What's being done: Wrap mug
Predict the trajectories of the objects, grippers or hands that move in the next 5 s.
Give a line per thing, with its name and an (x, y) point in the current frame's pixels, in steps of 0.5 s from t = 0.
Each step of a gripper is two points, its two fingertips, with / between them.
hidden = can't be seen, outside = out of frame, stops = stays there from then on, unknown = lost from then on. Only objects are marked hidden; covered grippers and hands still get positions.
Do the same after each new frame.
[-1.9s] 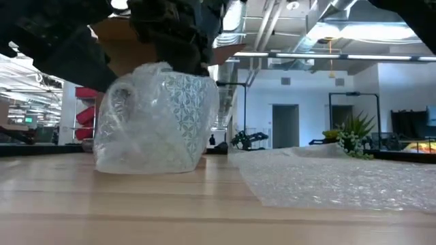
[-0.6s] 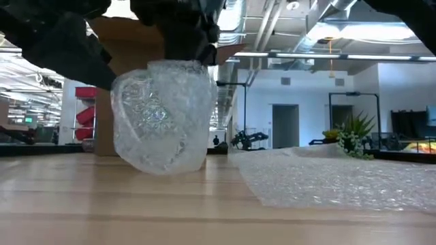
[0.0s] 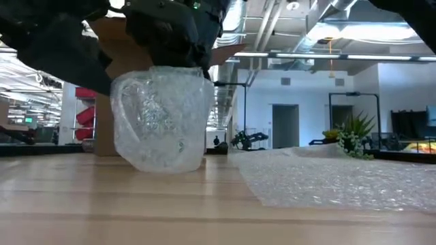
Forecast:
bubble wrap sheet: (162, 119) (170, 114) (172, 114) stops
left gripper: (119, 99)/(123, 91) (84, 130)/(93, 125) (105, 100)/(115, 89) (97, 81)/(110, 68) (70, 69)/(85, 56) (46, 66)/(66, 52) (25, 77)/(55, 59) (11, 78)/(43, 63) (0, 75)/(31, 67) (0, 68)/(25, 62) (0, 61)/(19, 58)
right gripper: (178, 94)/(191, 93) (180, 80)/(192, 78) (177, 79)/(191, 76) (183, 63)/(202, 60) (196, 39)/(219, 35) (211, 28)/(240, 21) (232, 39)/(265, 22) (207, 29)/(229, 16) (171, 14)/(177, 10) (170, 10)/(179, 7) (169, 5)/(181, 4)

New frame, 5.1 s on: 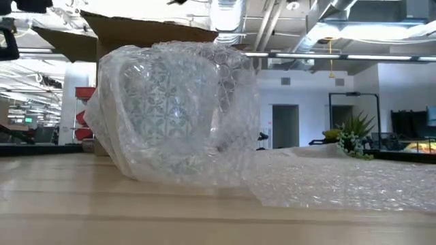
green patterned mug: (168, 114) (172, 110) (169, 95) (197, 34) (220, 0) (225, 0) (228, 0) (234, 0) (242, 0) hidden hidden
bubble wrap sheet: (175, 114) (180, 116) (168, 104) (197, 43) (229, 4) (235, 2) (239, 2) (248, 1) (258, 0) hidden hidden
cardboard box: (151, 90) (151, 90) (151, 90) (151, 90) (151, 90) (152, 90) (154, 91) (155, 93) (156, 86) (144, 70) (121, 67)
left gripper: (0, 60)/(18, 57) (0, 49)/(14, 46) outside outside (142, 35)/(149, 34) (147, 37)/(155, 34) (151, 37)/(159, 33) (160, 47)/(163, 42) (167, 46)/(166, 40) (166, 20)/(165, 14) outside
right gripper: (169, 4)/(181, 3) (197, 80)/(194, 67) (198, 108)/(192, 86) outside outside outside outside outside outside outside outside

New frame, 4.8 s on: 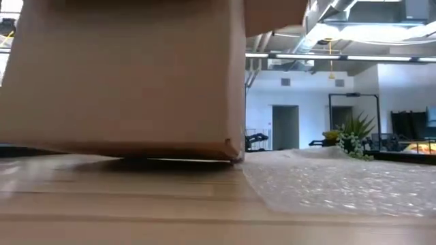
cardboard box: (126, 65) (112, 71) (112, 71) (129, 73) (153, 76) (162, 76) (183, 80) (183, 79) (195, 78) (207, 77) (215, 78)
bubble wrap sheet: (341, 180) (341, 180) (341, 180) (346, 171) (361, 174) (362, 175) (364, 174) (364, 174) (364, 172) stops

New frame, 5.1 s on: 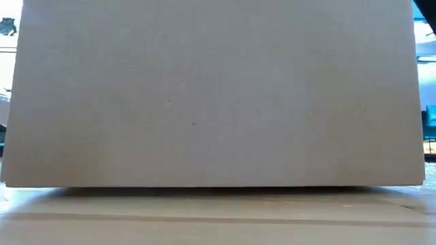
cardboard box: (215, 78) (213, 78) (196, 76) (196, 76) (196, 76) (196, 76) (198, 77) (198, 77) (192, 77) (163, 77) (143, 76)
bubble wrap sheet: (364, 169) (364, 169) (358, 166) stops

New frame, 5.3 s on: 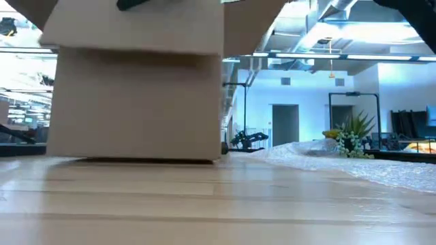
bubble wrap sheet: (354, 165) (354, 165) (354, 165) (354, 165) (353, 169) (348, 178) (317, 186) (308, 188) stops
right gripper: outside outside outside outside (358, 173)/(350, 169) (413, 184)/(404, 181) (379, 131)/(369, 127) outside outside outside outside

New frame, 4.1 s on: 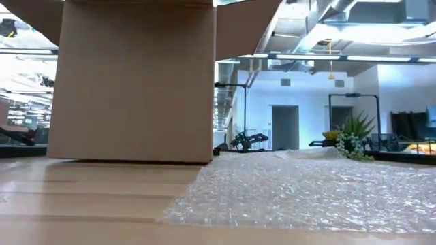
bubble wrap sheet: (308, 189) (308, 189) (308, 189) (308, 189) (340, 193) (364, 191) (362, 192) (356, 194) stops
blue floral mug: hidden hidden hidden (327, 93) (360, 119) (417, 99) (417, 105) (403, 119) (401, 122) stops
right gripper: outside outside outside (321, 92)/(320, 86) (359, 119)/(356, 111) (423, 93)/(420, 84) (412, 68)/(409, 61) (383, 46)/(379, 41) (358, 69)/(352, 64) (338, 104)/(328, 100) (325, 147)/(318, 145)

